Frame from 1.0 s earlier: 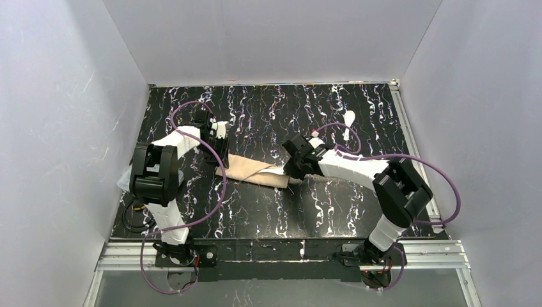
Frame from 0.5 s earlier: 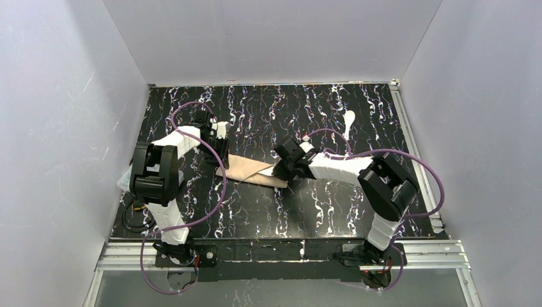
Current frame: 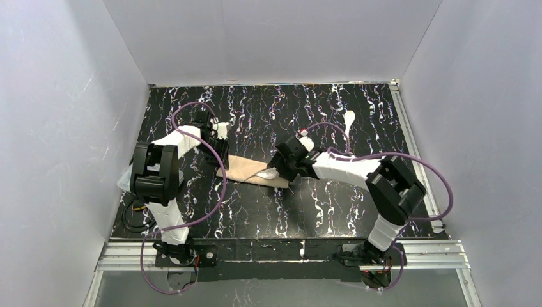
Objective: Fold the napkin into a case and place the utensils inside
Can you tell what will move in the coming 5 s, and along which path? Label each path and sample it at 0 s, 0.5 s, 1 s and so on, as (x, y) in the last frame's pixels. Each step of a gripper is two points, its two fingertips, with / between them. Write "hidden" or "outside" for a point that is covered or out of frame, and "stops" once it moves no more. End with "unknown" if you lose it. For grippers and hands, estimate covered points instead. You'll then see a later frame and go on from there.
white plastic spoon: (348, 125) (348, 125) (348, 125) (347, 124) (329, 126) (271, 125) (250, 127) (252, 132) (255, 138) stops
robot's left gripper: (223, 167)/(228, 168) (211, 165)/(228, 169) (195, 157)/(214, 159) (196, 158)/(215, 159) (200, 154)/(218, 154) (239, 147)/(252, 151) (246, 146)/(254, 147) (246, 147)/(247, 147) (250, 156)/(250, 157) (250, 163)/(250, 163) (250, 163)/(250, 163)
robot's right gripper: (270, 166)/(280, 174) (324, 124)/(342, 136) (342, 129)/(359, 138) (347, 128)/(351, 130) (335, 133)/(335, 133) (267, 133)/(267, 133) (246, 133)/(246, 133) (242, 132)/(245, 134) (263, 136)/(276, 131) (262, 142)/(270, 134) (258, 135)/(260, 132)

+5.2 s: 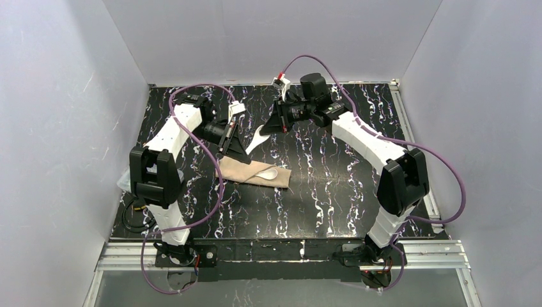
white plastic spoon: (257, 140) (276, 162) (282, 177) (278, 177) (278, 174) (279, 175) (275, 176) (270, 177) (266, 179) stops
robot's left gripper: (251, 162)/(251, 162) (225, 158)/(233, 162) (218, 161)/(227, 165) (221, 167)/(225, 169) (229, 174)/(230, 174) (232, 179)/(233, 179) (233, 180)/(233, 180) (233, 180)/(233, 181) (231, 182)/(232, 182) (211, 159)/(221, 161) (211, 156)/(225, 160)
robot's right gripper: (260, 132)/(260, 132) (294, 162)/(294, 162) (294, 174)/(294, 174) (291, 176)/(291, 176) (289, 172)/(289, 172) (290, 177)/(290, 177) (283, 176)/(283, 176) (272, 173)/(277, 176) (268, 163)/(286, 167) (312, 136)/(334, 141) (365, 151)/(387, 157)

